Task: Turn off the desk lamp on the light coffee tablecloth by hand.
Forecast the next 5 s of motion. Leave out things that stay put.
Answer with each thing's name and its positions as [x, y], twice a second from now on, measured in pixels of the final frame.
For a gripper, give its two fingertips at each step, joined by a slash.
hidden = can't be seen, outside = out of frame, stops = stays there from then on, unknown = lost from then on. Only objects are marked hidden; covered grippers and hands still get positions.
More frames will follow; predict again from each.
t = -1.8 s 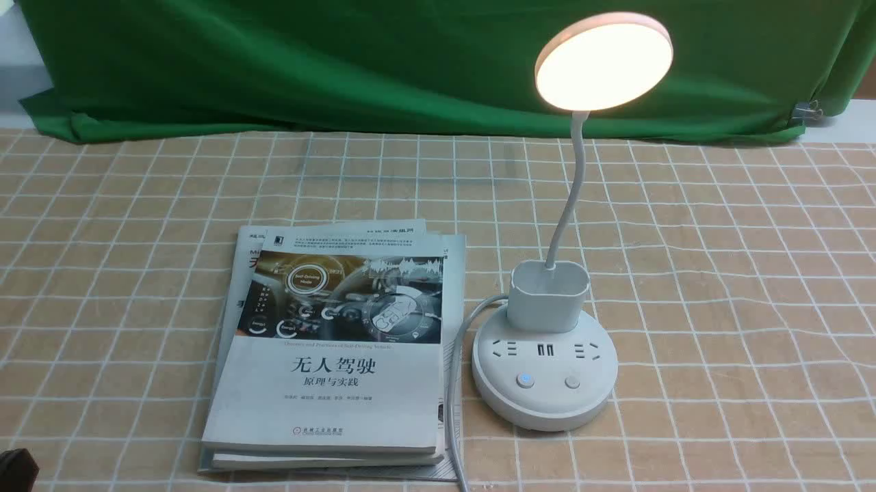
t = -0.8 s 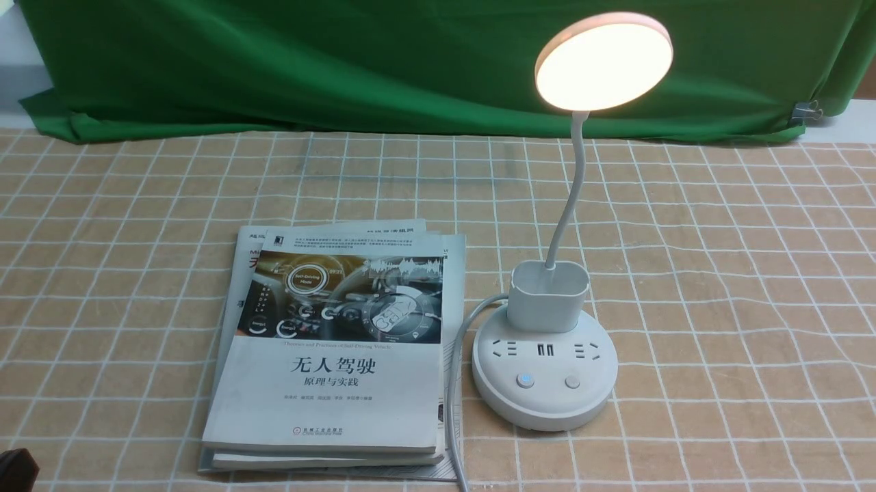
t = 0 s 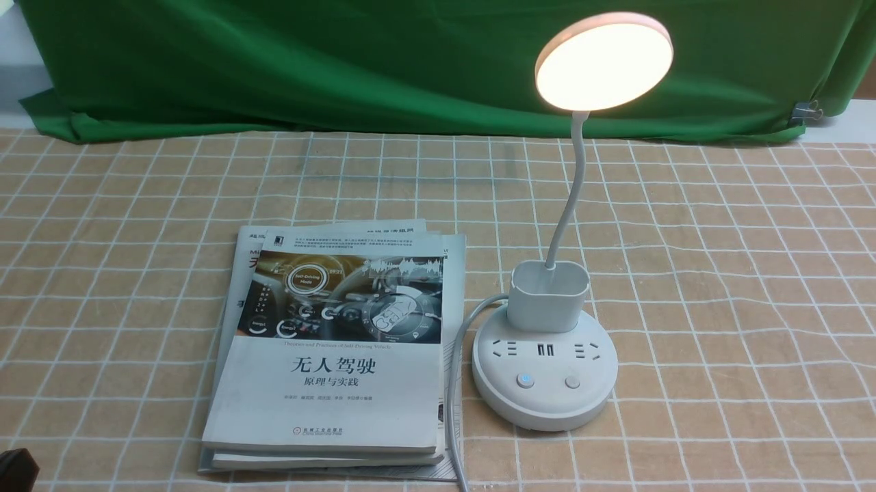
robot's right gripper: outside outside [856, 359]/[861, 359] [595, 400]/[598, 398] [559, 363]/[563, 362] [600, 375]/[604, 373] [615, 334]/[619, 333] [609, 347]/[612, 345] [604, 348]/[607, 347] stops

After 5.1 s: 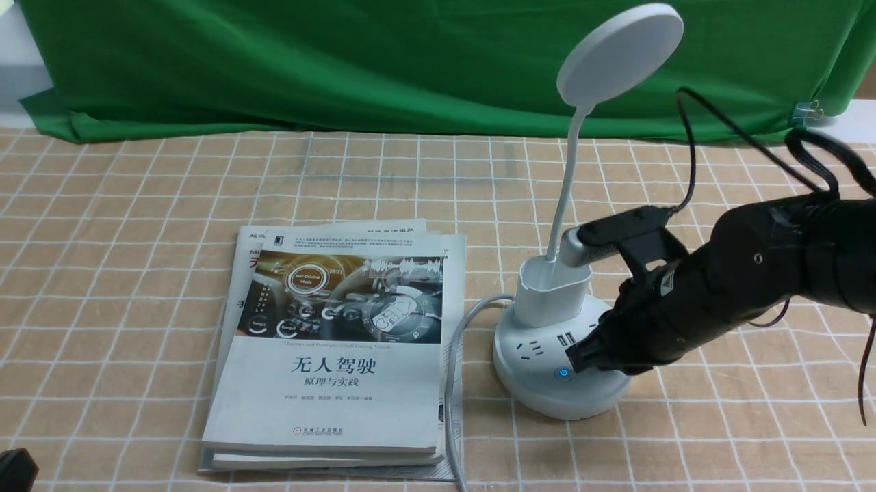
robot's right gripper: [602, 361]/[605, 360] [606, 333]/[609, 331] [597, 351]/[601, 350] [671, 344]/[675, 343] [745, 327]/[751, 324] outside outside outside outside stops

